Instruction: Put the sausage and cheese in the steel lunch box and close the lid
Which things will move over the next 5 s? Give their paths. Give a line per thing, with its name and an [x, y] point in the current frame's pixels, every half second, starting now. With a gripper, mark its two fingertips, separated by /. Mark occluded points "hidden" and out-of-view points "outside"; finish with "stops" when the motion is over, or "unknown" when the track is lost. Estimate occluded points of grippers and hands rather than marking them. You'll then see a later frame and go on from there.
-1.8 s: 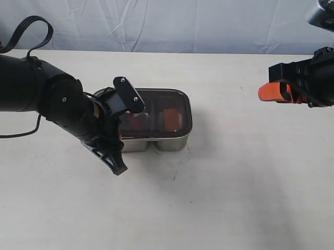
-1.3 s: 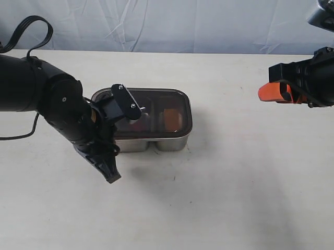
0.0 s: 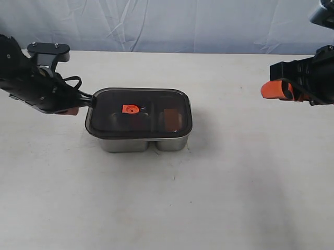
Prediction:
dark transparent lid with orange valve: [139, 114] [141, 114] [144, 114] [146, 114] stops
robot's left gripper: [79, 110]/[79, 110] [94, 113]/[95, 113] [91, 85]/[91, 85] [109, 86]/[109, 86] [112, 102]/[112, 102] [114, 108]/[114, 108] [116, 110]/[116, 110] [118, 122]/[118, 122] [110, 130]/[110, 130] [71, 43]/[71, 44] outside
robot's right gripper: [263, 91]/[279, 93] [261, 92]/[278, 95] [254, 96]/[255, 96] [197, 93]/[197, 93] [182, 106]/[182, 106] [181, 117]/[181, 117] [180, 118]/[180, 118] [180, 118]/[180, 118] [180, 118]/[180, 118] [196, 69]/[196, 69] [240, 102]/[240, 102]

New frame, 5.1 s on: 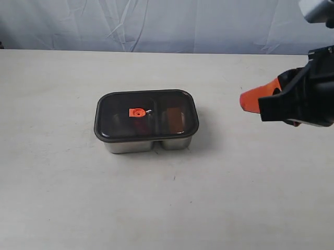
robot's left gripper: outside outside outside outside outside [2, 154]/[3, 155] outside outside outside stops
robot's right gripper: [243, 101]/[243, 100] [314, 55]/[315, 55] outside outside outside stops

